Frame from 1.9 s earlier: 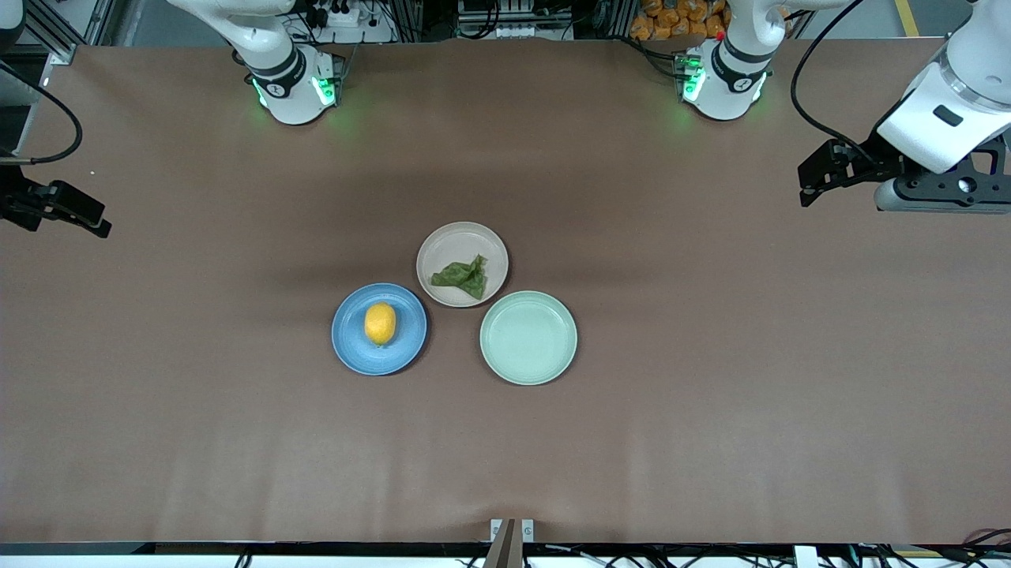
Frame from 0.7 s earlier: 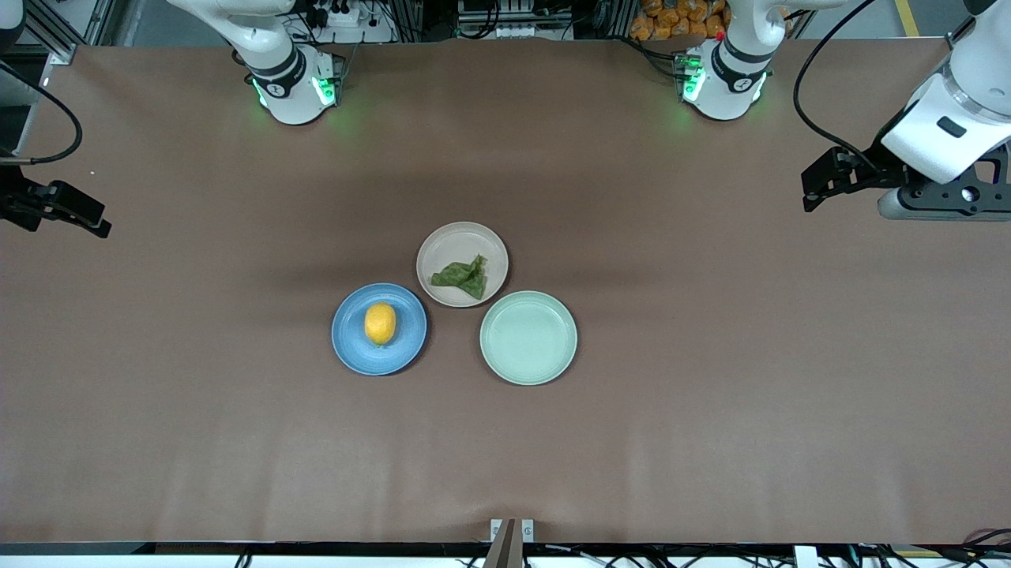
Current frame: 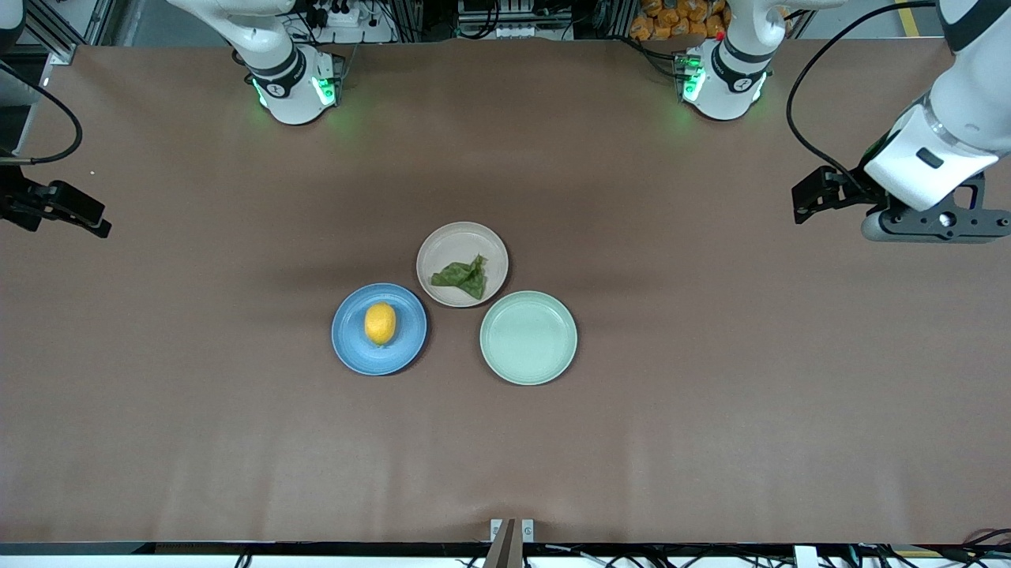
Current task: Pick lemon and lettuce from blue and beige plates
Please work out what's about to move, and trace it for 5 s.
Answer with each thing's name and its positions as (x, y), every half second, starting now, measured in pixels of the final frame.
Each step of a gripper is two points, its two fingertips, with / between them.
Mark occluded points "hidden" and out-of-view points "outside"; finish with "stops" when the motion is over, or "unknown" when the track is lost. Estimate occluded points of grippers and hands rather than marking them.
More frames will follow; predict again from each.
robot's left gripper: (799, 219)/(865, 221) (754, 235)/(813, 239) (668, 261)/(722, 262) (584, 282)/(634, 279) (522, 287)/(569, 285) (477, 280)/(521, 280) (453, 276)/(495, 274) (442, 261)/(482, 259) (439, 269)/(478, 265) (432, 269)/(471, 266) (433, 273)/(472, 270)
robot's right gripper: (41, 226)/(106, 232) (47, 221)/(110, 227) (53, 218)/(116, 223) (59, 230)/(119, 237) (88, 240)/(146, 244) (139, 251)/(197, 250) (177, 268)/(228, 266) (234, 290)/(283, 290) (295, 297)/(342, 304) (329, 305)/(373, 310) (360, 303)/(402, 306)

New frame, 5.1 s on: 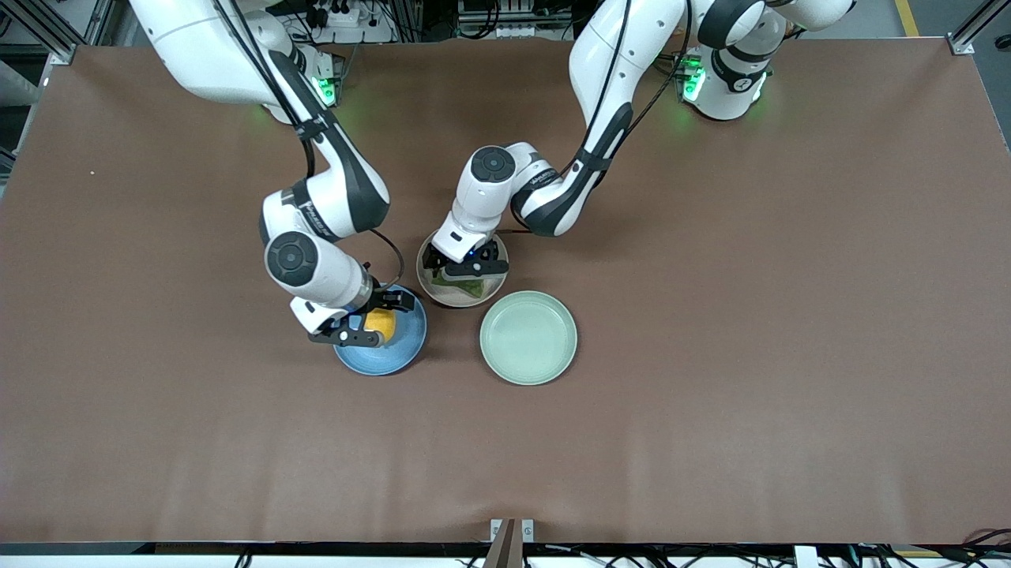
yellow lemon: (381, 323) (381, 323) (381, 323) (381, 324) (381, 325) (381, 325) (376, 326) (345, 328) (287, 328) (235, 327) (212, 327)
green lettuce leaf: (463, 278) (463, 278) (464, 278) (465, 279) (467, 277) (477, 267) (523, 285) (628, 320) (700, 340) (730, 344) (725, 351)
robot's left gripper: (434, 274)/(472, 272) (437, 278)/(477, 279) (434, 274)/(474, 276) (443, 277)/(465, 278) (456, 274)/(458, 274) (466, 259)/(467, 259) (512, 274)/(513, 274) (606, 315)/(607, 315) (678, 338)/(679, 338) (730, 345)/(732, 345) (736, 335)/(771, 328)
robot's right gripper: (363, 305)/(405, 307) (361, 311)/(403, 311) (359, 318)/(401, 317) (358, 322)/(399, 321) (363, 323)/(397, 323) (368, 324)/(395, 323) (363, 324)/(390, 324) (338, 328)/(366, 327) (277, 327)/(306, 326) (215, 324)/(245, 323) (195, 327)/(225, 324)

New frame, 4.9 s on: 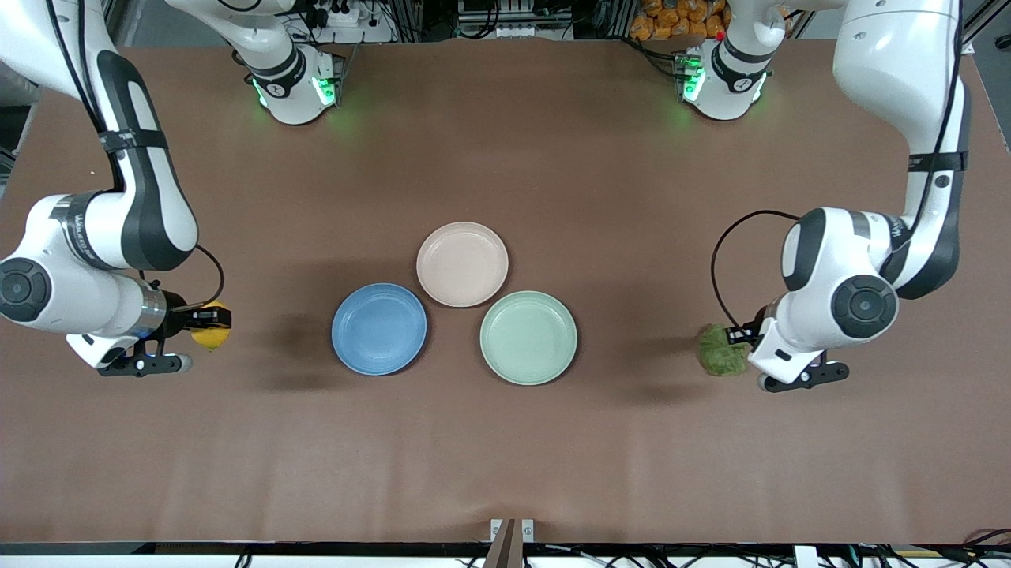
yellow lemon: (210, 327) (218, 328) (225, 328) (232, 328) stops
robot's left gripper: (737, 337)/(761, 332) (741, 318)/(789, 306) (768, 281)/(820, 270) (797, 268)/(854, 262) (788, 239)/(851, 238) (794, 211)/(861, 212) (803, 209)/(872, 213) (800, 208)/(869, 212) (815, 207)/(884, 209) (824, 208)/(893, 209) (830, 207)/(898, 207)
robot's right gripper: (197, 325)/(227, 323) (204, 328)/(233, 325) (210, 329)/(237, 325) (220, 329)/(247, 325) (224, 330)/(250, 326) (213, 328)/(253, 323) (202, 327)/(243, 322) (194, 314)/(237, 308) (203, 299)/(246, 291) (205, 291)/(249, 282) (205, 287)/(251, 276)

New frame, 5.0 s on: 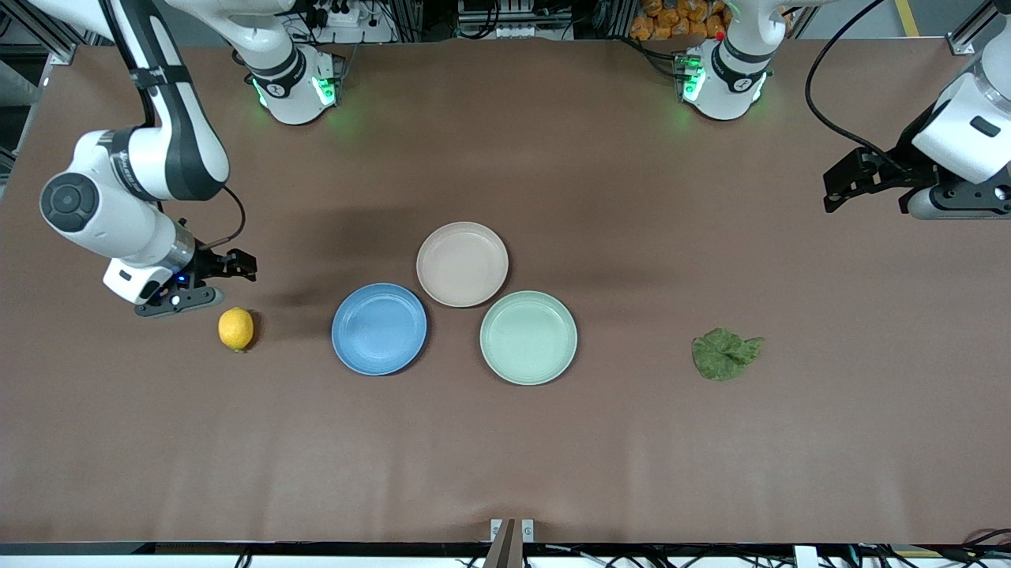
robot's left gripper: (829, 207)/(898, 207) (829, 202)/(898, 202) (829, 202)/(898, 202) (829, 201)/(897, 202) (824, 201)/(893, 201) (810, 198)/(879, 200) stops
robot's right gripper: (206, 287)/(251, 277) (192, 280)/(239, 270) (186, 273)/(234, 263) (177, 265)/(226, 254) (153, 251)/(205, 240) (141, 243)/(195, 233) (135, 244)/(189, 234) (121, 235)/(177, 234) (111, 241)/(170, 239) (57, 248)/(120, 250) (19, 247)/(86, 249)

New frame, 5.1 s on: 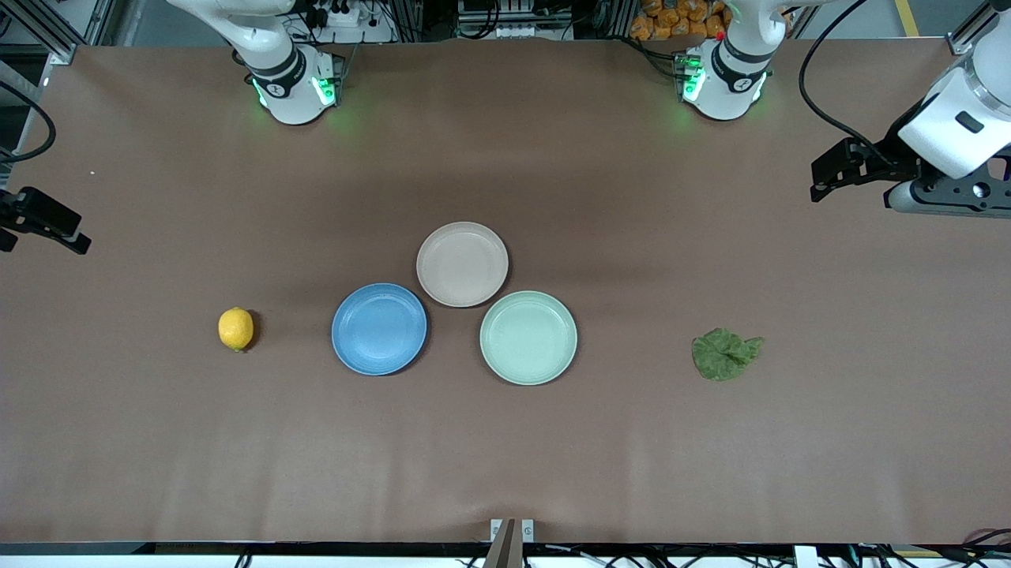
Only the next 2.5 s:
robot's right gripper: (17, 246)/(85, 248) (42, 223)/(109, 225) (45, 224)/(111, 225) (45, 225)/(112, 226) (42, 231)/(109, 232) (41, 232)/(108, 234)

